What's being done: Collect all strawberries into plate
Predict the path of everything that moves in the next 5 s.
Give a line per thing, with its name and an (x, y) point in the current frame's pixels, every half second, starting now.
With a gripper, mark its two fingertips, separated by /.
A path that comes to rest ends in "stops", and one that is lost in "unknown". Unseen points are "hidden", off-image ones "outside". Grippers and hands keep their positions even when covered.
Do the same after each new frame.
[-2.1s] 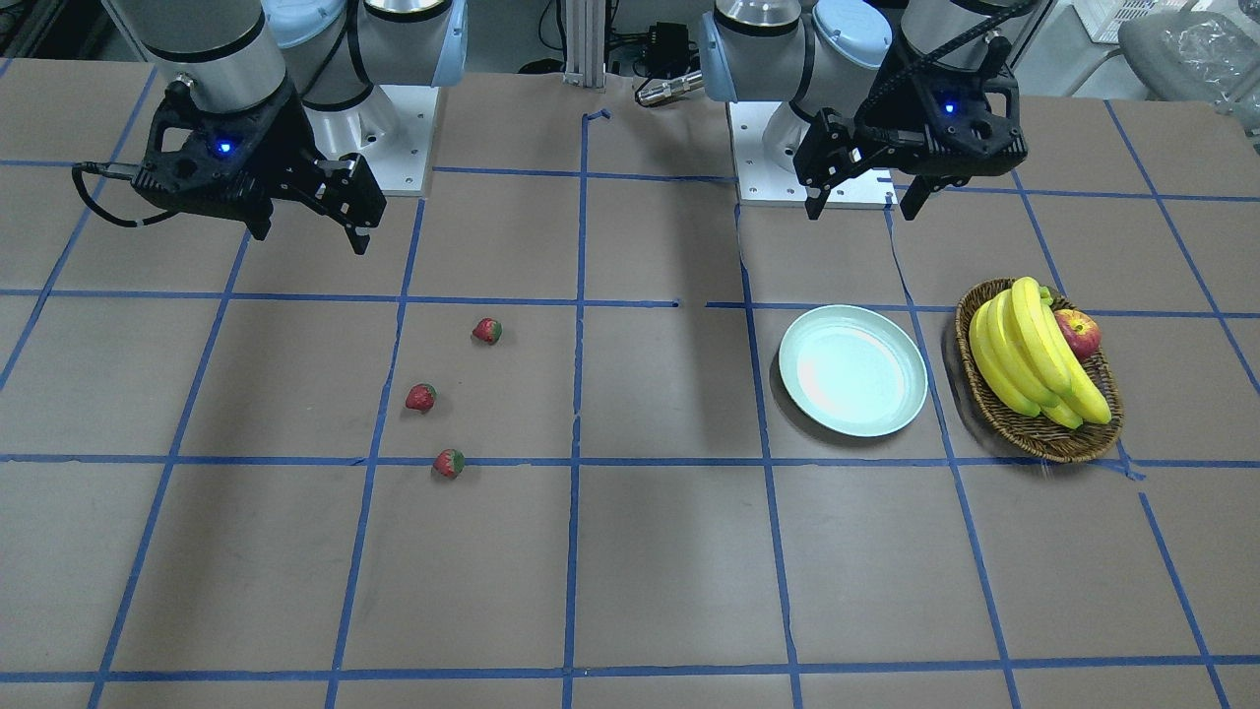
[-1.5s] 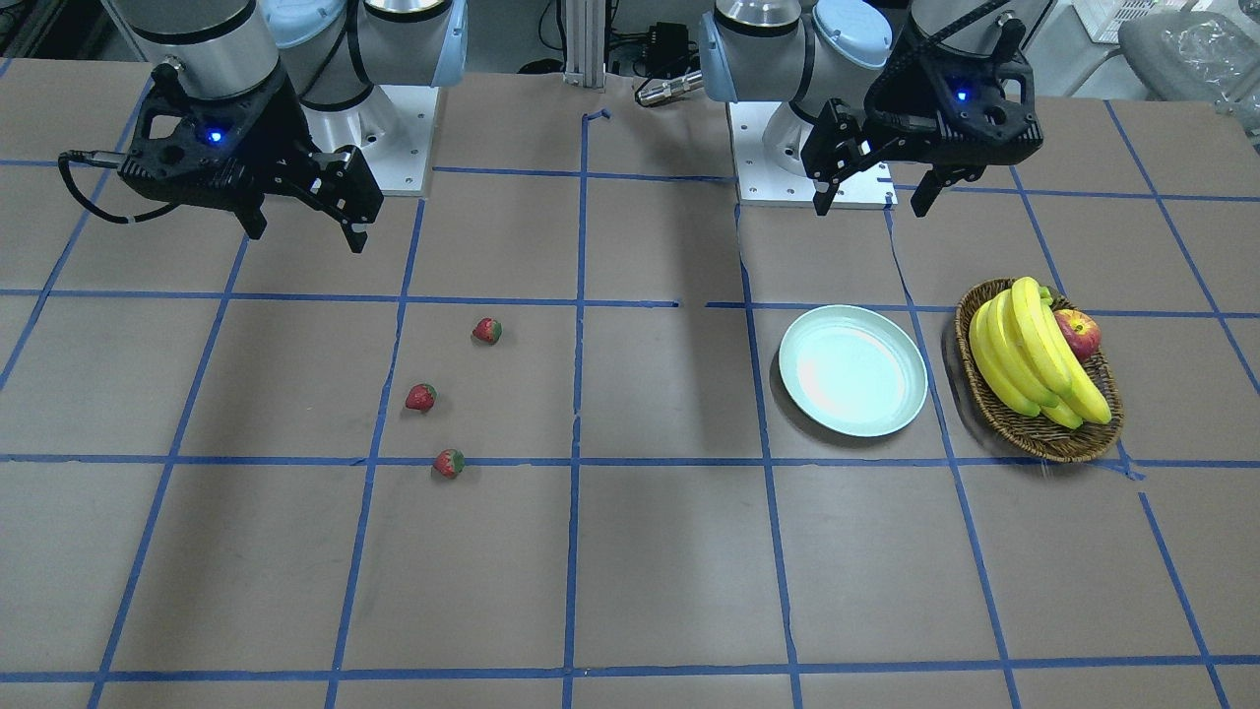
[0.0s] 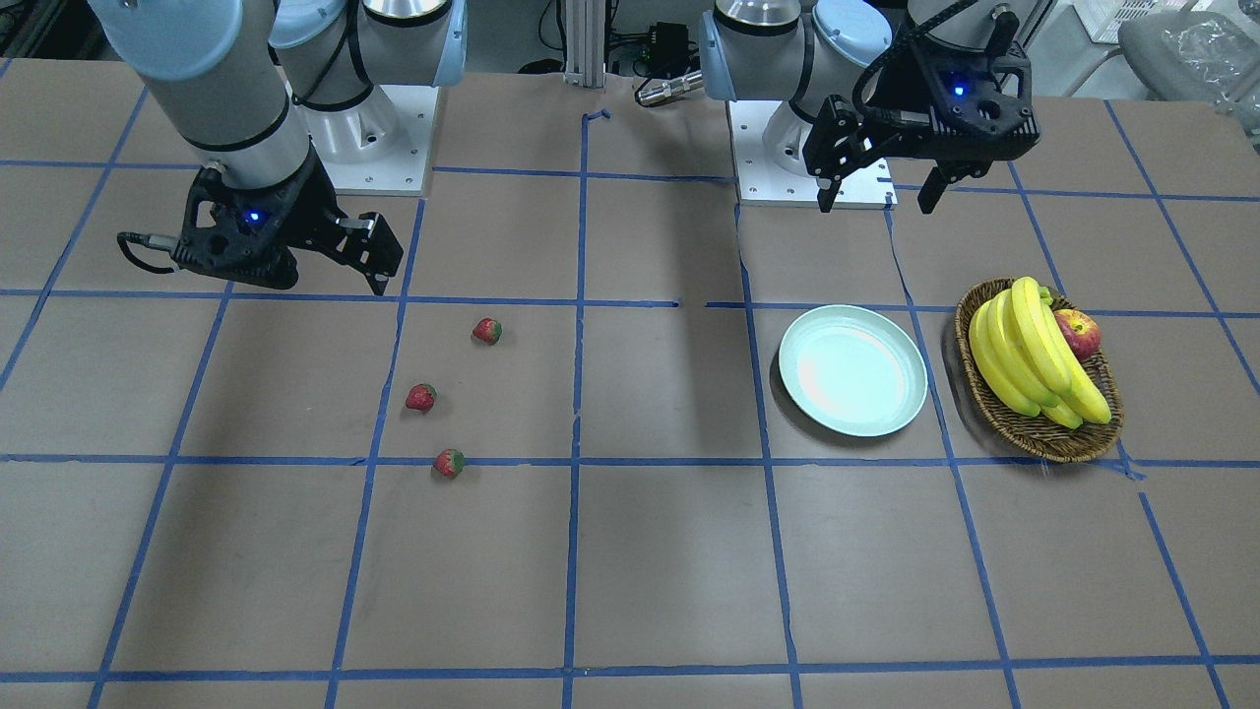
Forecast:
red strawberry: (419, 398) (419, 398) (419, 398) (419, 398) (438, 397) (457, 397) (477, 396) (540, 391) (610, 385) (617, 391) (617, 399)
robot's right gripper: (378, 285)/(294, 269) (421, 358)/(348, 334) (447, 389)/(382, 367) (450, 398)/(388, 376) (444, 402)/(395, 384) (432, 401)/(410, 393) (476, 402)/(454, 394) (579, 388)/(557, 379) (633, 386)/(613, 378) (649, 385)/(602, 368) (590, 403)/(529, 376)

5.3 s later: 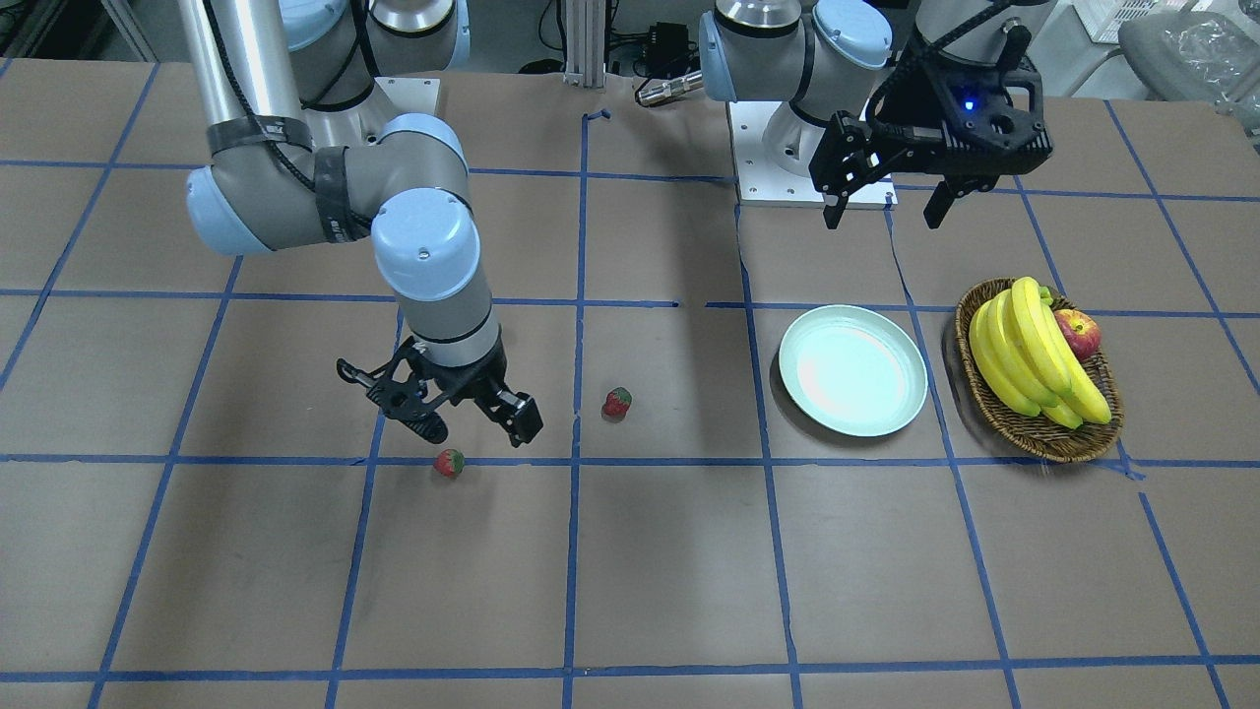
robot's left gripper: (923, 228)/(832, 229) (871, 263)/(788, 274) (872, 272)/(783, 273) (880, 254)/(789, 253) (880, 250)/(789, 248) (880, 249)/(788, 247) (881, 249)/(790, 246) (880, 248)/(789, 245) (883, 250)/(795, 247) (874, 251)/(799, 249) (883, 247)/(792, 245)
robot's right gripper: (520, 438)/(464, 400) (477, 467)/(447, 410) (472, 478)/(449, 422) (456, 485)/(435, 427) (486, 468)/(475, 439) (473, 456)/(473, 456) (438, 478)/(425, 453) (441, 493)/(411, 435) (429, 497)/(402, 440) (431, 491)/(411, 449) (437, 480)/(427, 461)

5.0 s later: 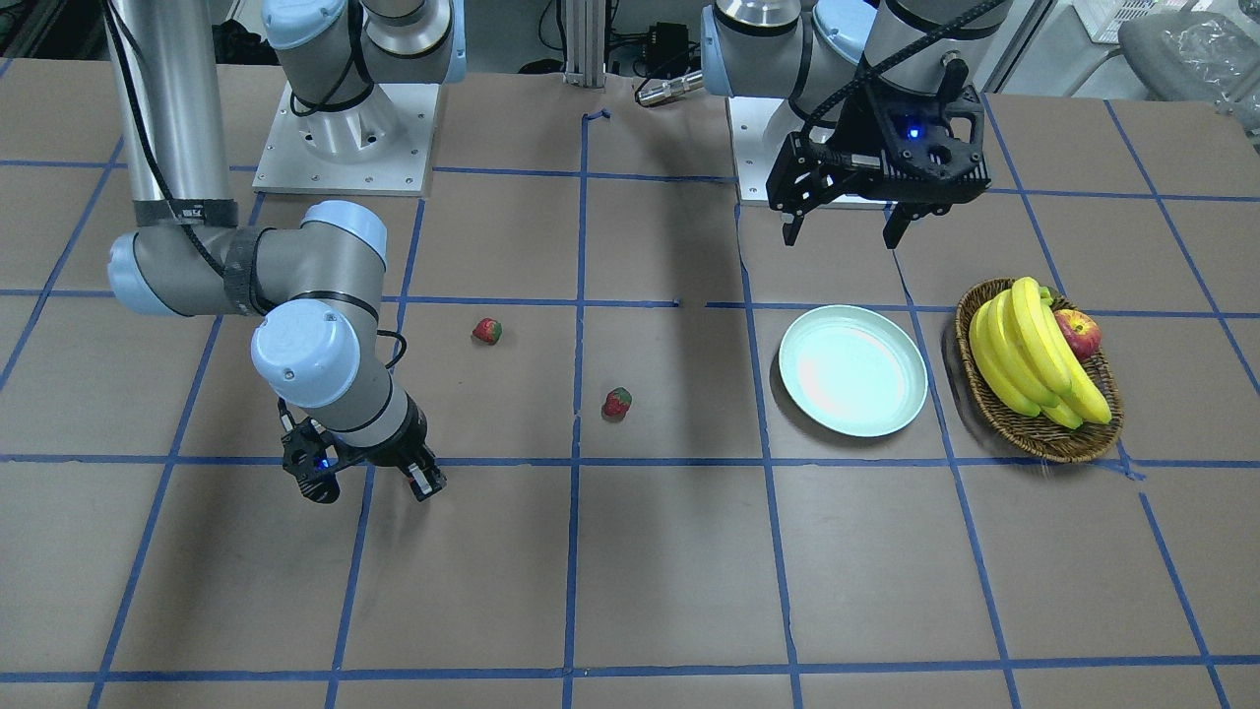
red strawberry: hidden hidden hidden (653, 372) (673, 367) (693, 362) (700, 361) stops
robot's right gripper: (437, 480)/(428, 461) (450, 466)/(440, 446) (603, 401)/(590, 384) (685, 382)/(670, 367) (683, 395)/(667, 380) (688, 402)/(645, 359) (587, 372)/(532, 330) (511, 333)/(452, 294) (481, 342)/(439, 293) (497, 355)/(465, 304) (507, 353)/(482, 311)

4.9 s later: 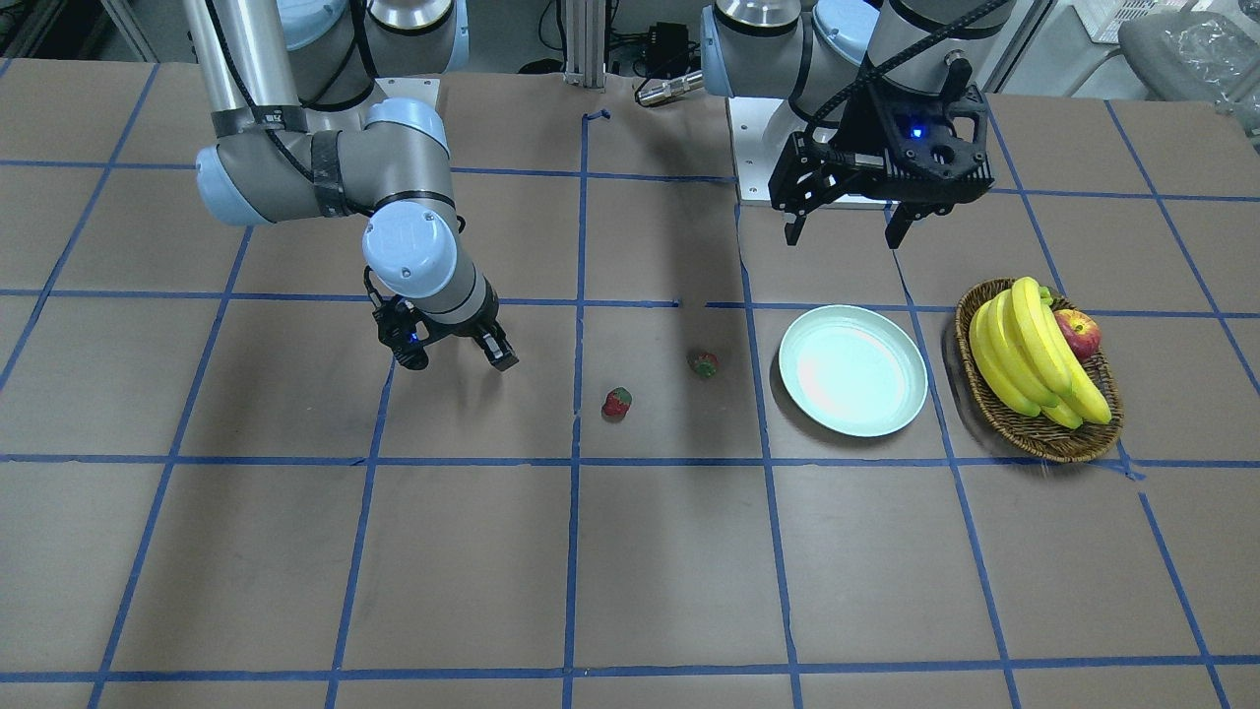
red strawberry: hidden hidden hidden hidden (637, 375) (670, 388) (704, 402) (709, 407) (709, 410) (709, 410) hidden
robot's left gripper: (885, 247)/(794, 244) (885, 247)/(794, 244) (886, 247)/(795, 245) (886, 247)/(795, 245) (887, 247)/(795, 245) (887, 247)/(796, 245) (877, 257)/(788, 256) (827, 295)/(750, 295) (779, 358)/(710, 357) (756, 414)/(692, 415) (730, 411)/(666, 415)
robot's right gripper: (507, 355)/(479, 309) (502, 344)/(490, 325) (519, 363)/(507, 344) (602, 366)/(587, 349) (653, 382)/(638, 366) (665, 387)/(636, 360) (629, 389)/(579, 349) (502, 335)/(440, 301) (388, 273)/(308, 255) (338, 217)/(247, 206) (330, 207)/(236, 195)

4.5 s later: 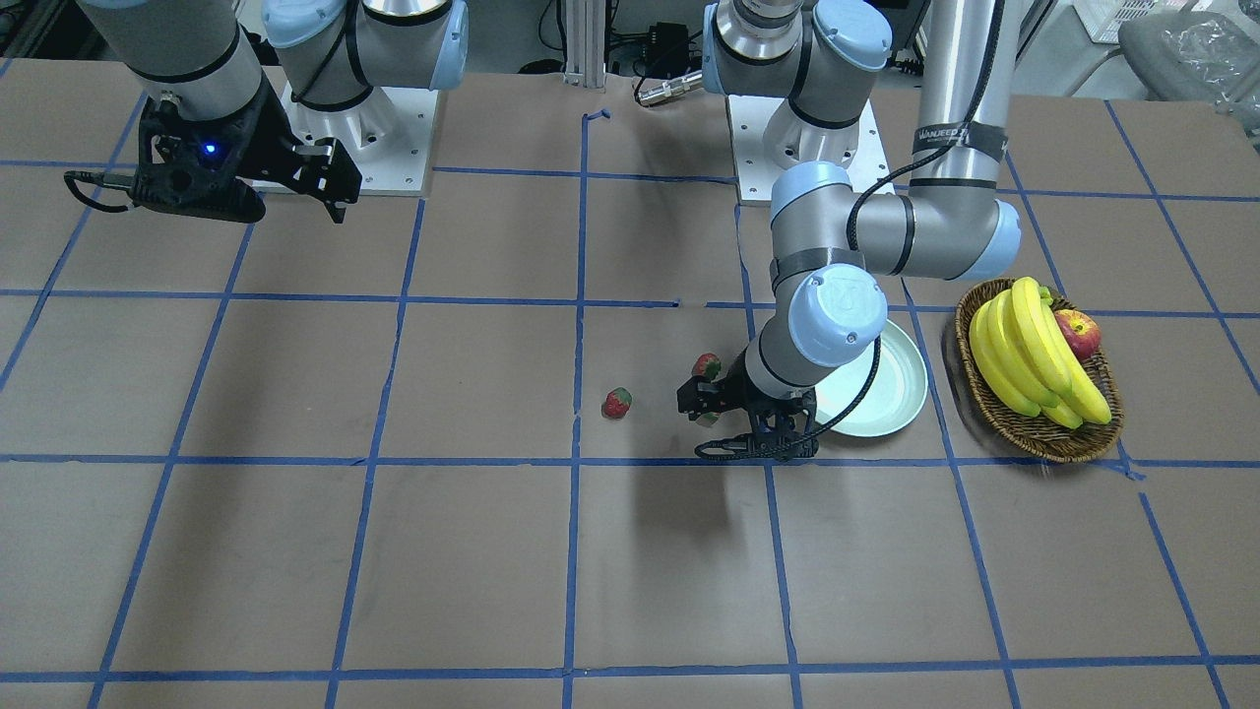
red strawberry: (709, 410) hidden hidden hidden hidden hidden hidden hidden hidden hidden (882, 358)
robot's left gripper: (757, 413)/(693, 413) (730, 411)/(667, 415) (748, 412)/(685, 418) (748, 411)/(685, 418) (730, 411)/(682, 416) (734, 415)/(711, 417) (835, 368)/(811, 370) (856, 359)/(827, 361) (871, 360)/(807, 366) (780, 366)/(720, 381) (750, 360)/(692, 379)
robot's right gripper: (338, 219)/(247, 208) (330, 206)/(236, 194) (359, 225)/(265, 214) (387, 227)/(293, 216) (380, 236)/(285, 224) (380, 235)/(285, 224) (382, 234)/(287, 223) (381, 234)/(285, 223) (382, 243)/(285, 233) stops

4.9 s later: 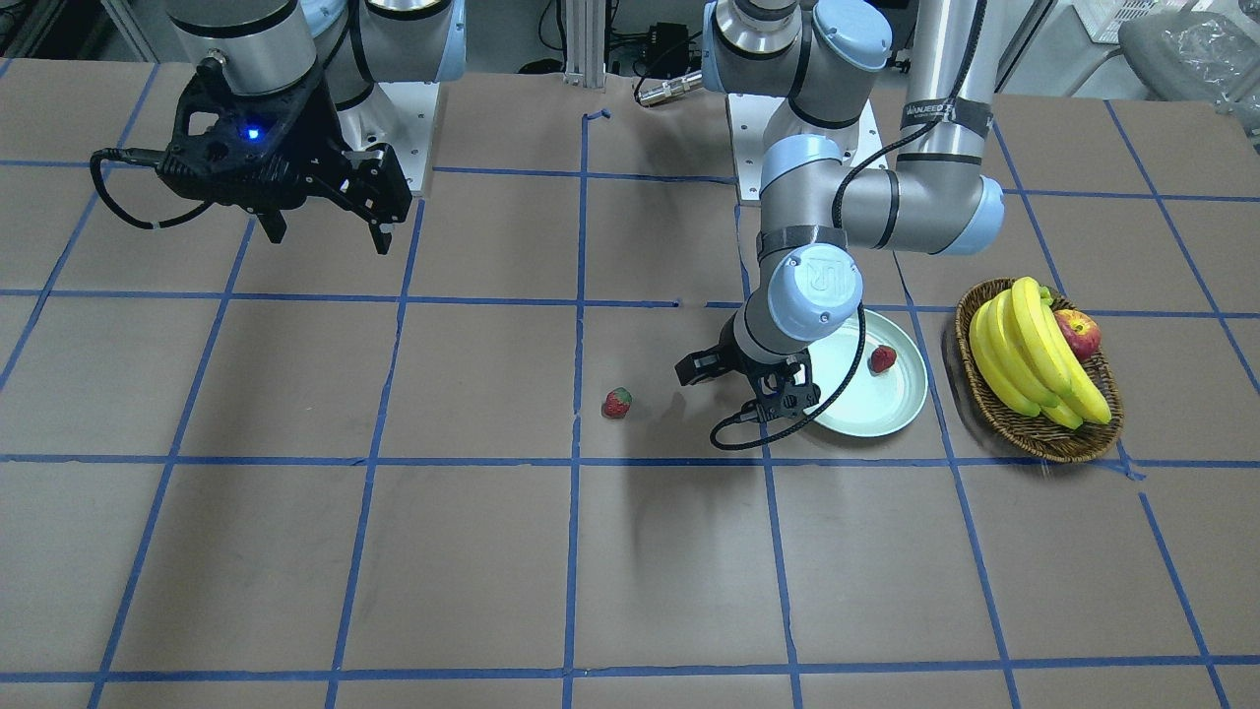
red strawberry: hidden hidden hidden hidden hidden (827, 378) hidden hidden (843, 416) stops
robot's left gripper: (752, 360)/(694, 379) (736, 363)/(681, 379) (718, 370)/(694, 375) (777, 387)/(755, 389) (845, 379)/(823, 378) (842, 372)/(800, 371) (766, 375)/(707, 389) (680, 398)/(624, 416) (659, 407)/(602, 424) (649, 406)/(603, 421) (635, 400)/(596, 413)

